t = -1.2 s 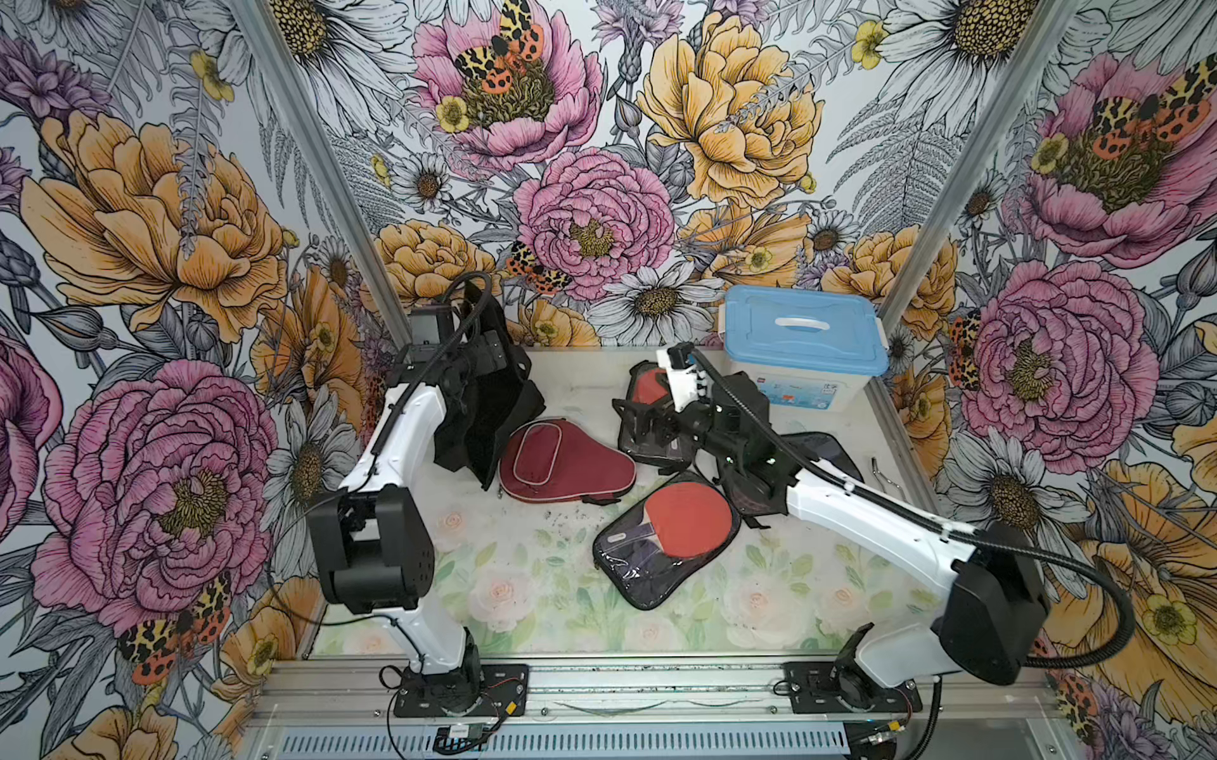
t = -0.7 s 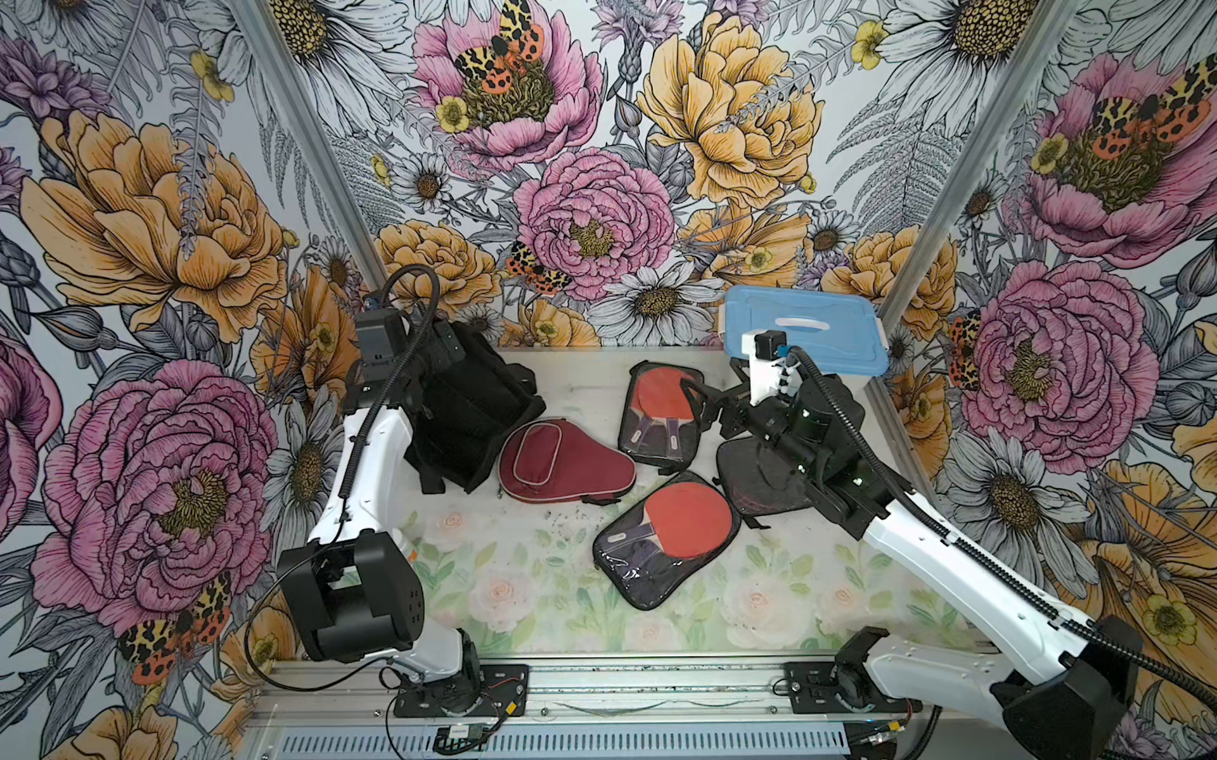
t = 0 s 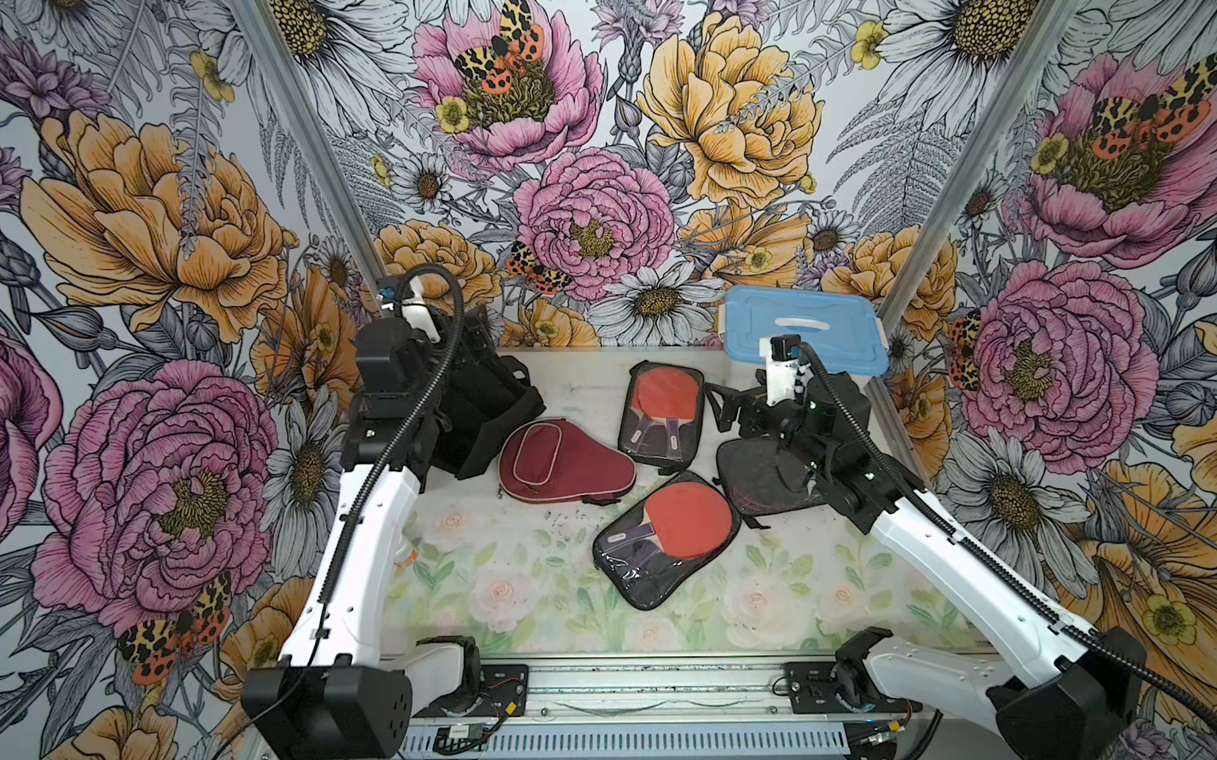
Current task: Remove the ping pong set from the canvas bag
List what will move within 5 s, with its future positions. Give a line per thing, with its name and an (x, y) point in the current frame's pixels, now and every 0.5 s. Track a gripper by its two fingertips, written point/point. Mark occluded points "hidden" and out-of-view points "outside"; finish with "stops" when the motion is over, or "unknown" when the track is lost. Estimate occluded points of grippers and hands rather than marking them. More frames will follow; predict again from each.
black canvas bag: (453, 395) (449, 395) (449, 395) (452, 389) (462, 368) stops
robot's left gripper: (428, 321)/(483, 309) (460, 430)/(514, 420) (510, 503)/(559, 486) (455, 496)/(499, 464) (449, 387)/(492, 362) (437, 345)/(481, 323) (429, 402)/(476, 383) (443, 439)/(495, 430) (454, 462)/(500, 453) (459, 445)/(504, 439) (461, 445)/(507, 440)
robot's right gripper: (707, 385)/(755, 374) (763, 420)/(814, 414) (759, 432)/(809, 428) (751, 429)/(799, 425) (746, 424)/(793, 419) (749, 422)/(797, 417) (754, 427)/(801, 424) (767, 434)/(815, 433) (811, 452)/(862, 463) (798, 456)/(843, 462) (795, 435)/(841, 440)

